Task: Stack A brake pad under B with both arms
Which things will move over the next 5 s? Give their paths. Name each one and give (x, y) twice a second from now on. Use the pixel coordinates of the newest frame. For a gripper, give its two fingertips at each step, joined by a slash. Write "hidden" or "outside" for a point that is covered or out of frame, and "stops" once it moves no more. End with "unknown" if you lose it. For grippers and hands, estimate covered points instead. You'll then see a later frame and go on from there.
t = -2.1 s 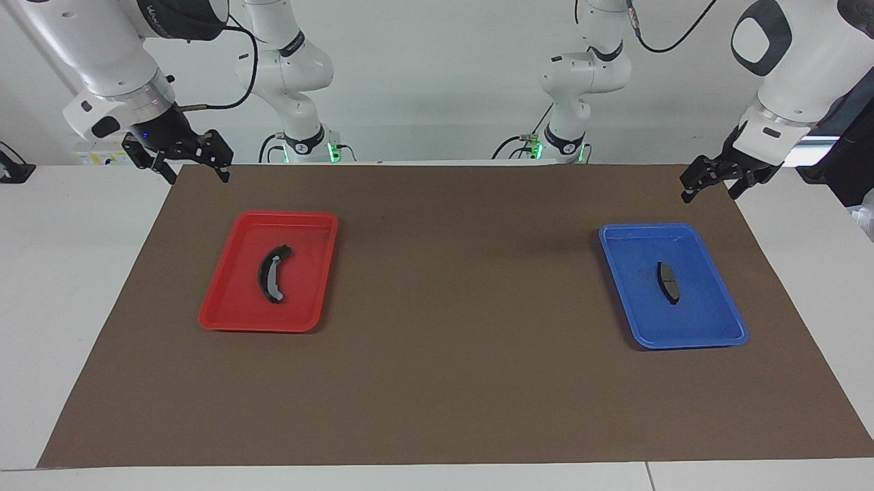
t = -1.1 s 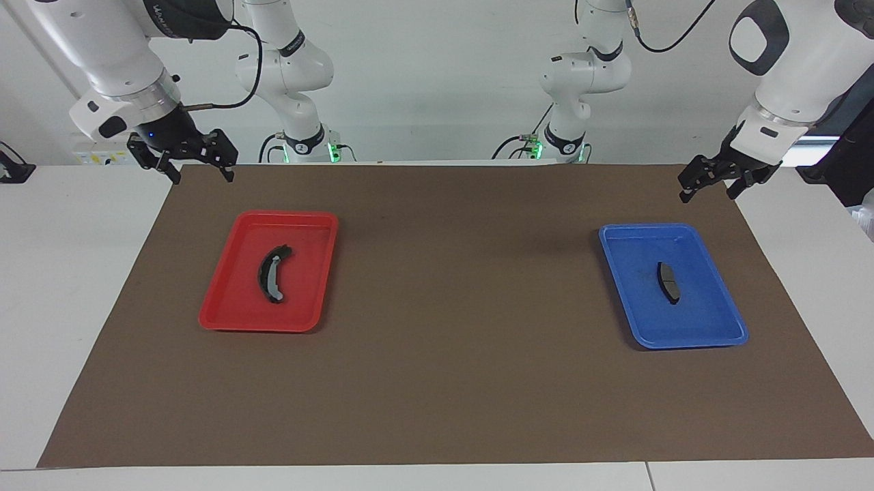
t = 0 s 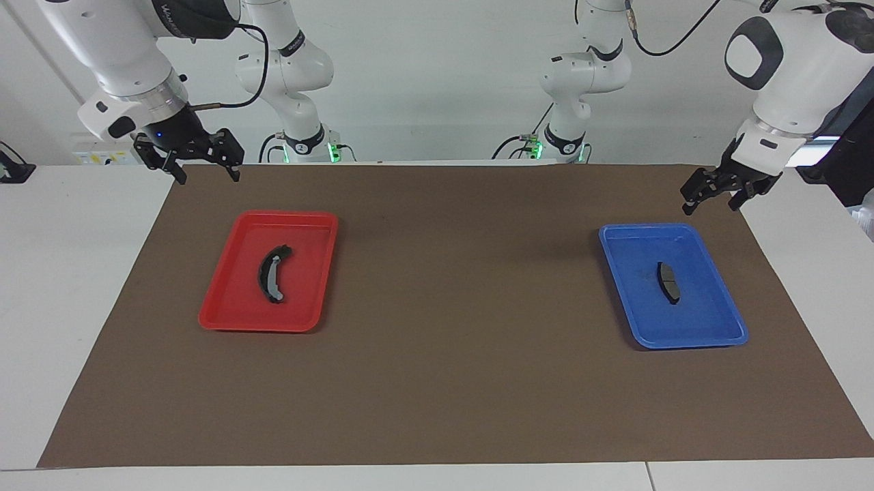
small dark brake pad: (668, 282) (668, 282) (668, 282) (668, 282) (669, 283) (670, 281) (631, 269) (534, 264) (489, 277) (481, 288) (481, 288)
robot's left gripper: (690, 211)/(733, 206) (679, 248)/(718, 244) (664, 279)/(701, 277) (659, 279)/(694, 278) (657, 279)/(681, 280) (667, 279)/(682, 279) (624, 264)/(640, 263) (519, 257)/(534, 256) (478, 275)/(493, 274) (465, 282)/(492, 280) (476, 287)/(512, 283)

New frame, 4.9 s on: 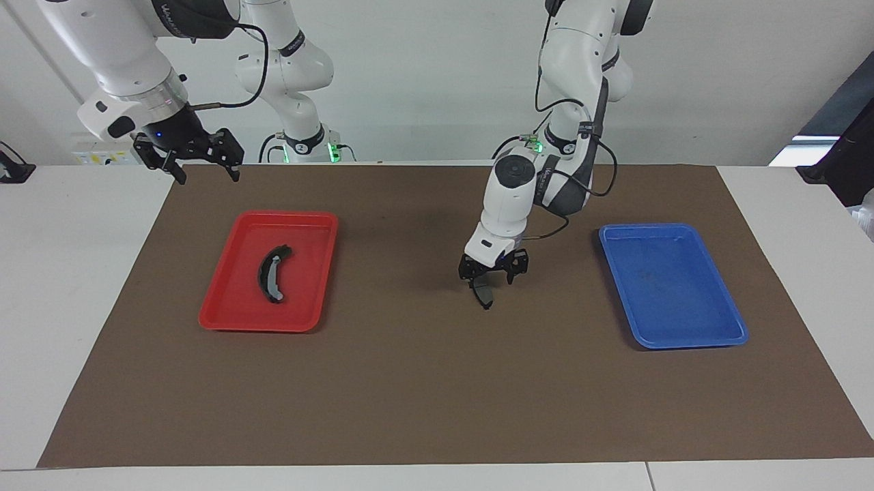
curved grey brake shoe: (273, 274) (273, 274) (273, 274) (273, 274) (273, 274) (270, 274) (302, 269) (379, 257) (449, 267) (479, 277) (484, 279)
robot's left gripper: (471, 286)/(507, 282) (553, 279)/(592, 276) (644, 256)/(686, 253) (683, 216)/(727, 212) (680, 201)/(723, 197) stops
robot's right gripper: (184, 180)/(234, 178) (216, 222)/(261, 219) (251, 270)/(289, 267) (254, 276)/(287, 273) (257, 277)/(284, 276) (251, 278)/(274, 276) (257, 274)/(274, 272) (356, 256)/(374, 253) (440, 269)/(456, 264) (459, 288)/(475, 283) (468, 288)/(484, 283)

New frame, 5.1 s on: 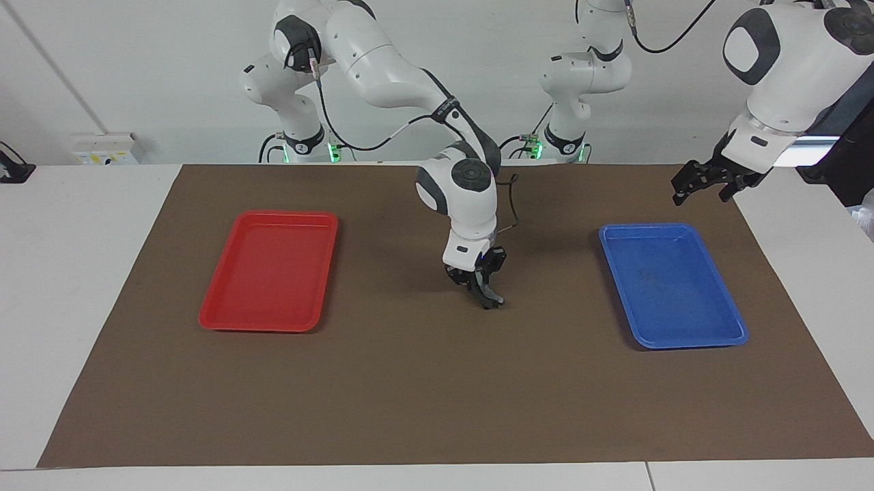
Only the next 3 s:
robot's right gripper: (469, 289)/(484, 283) (468, 290)/(486, 284) (451, 292)/(488, 281) (322, 264)/(369, 259) (194, 206)/(244, 207) (156, 182)/(204, 188) (154, 192)/(204, 196)

